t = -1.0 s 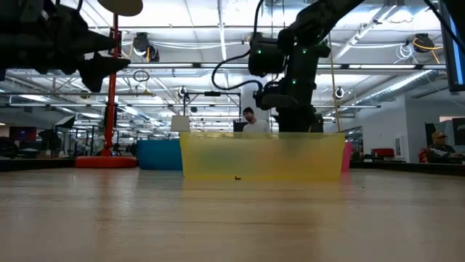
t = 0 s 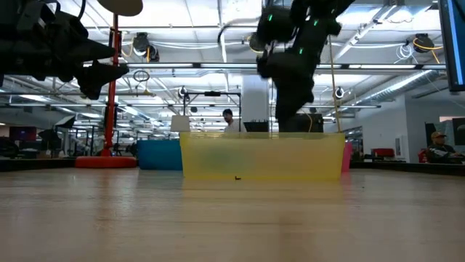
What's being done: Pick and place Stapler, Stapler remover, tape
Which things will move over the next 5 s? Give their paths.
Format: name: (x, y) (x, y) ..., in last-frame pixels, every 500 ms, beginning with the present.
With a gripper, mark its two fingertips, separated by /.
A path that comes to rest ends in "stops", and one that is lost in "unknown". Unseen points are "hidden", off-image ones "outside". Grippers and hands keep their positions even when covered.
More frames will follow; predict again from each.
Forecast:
robot's left gripper: (129, 70)/(117, 53) (128, 70)/(116, 53) (124, 64)/(112, 46) (116, 57)/(104, 42) (118, 68)/(106, 54) (118, 75)/(106, 62) stops
robot's right gripper: (278, 125)/(282, 128) (323, 63)/(323, 70) (352, 49)/(350, 57) (369, 31)/(365, 41) (368, 72)/(365, 80) (368, 85)/(365, 93) (368, 86)/(365, 93) (369, 94)/(365, 101) stops

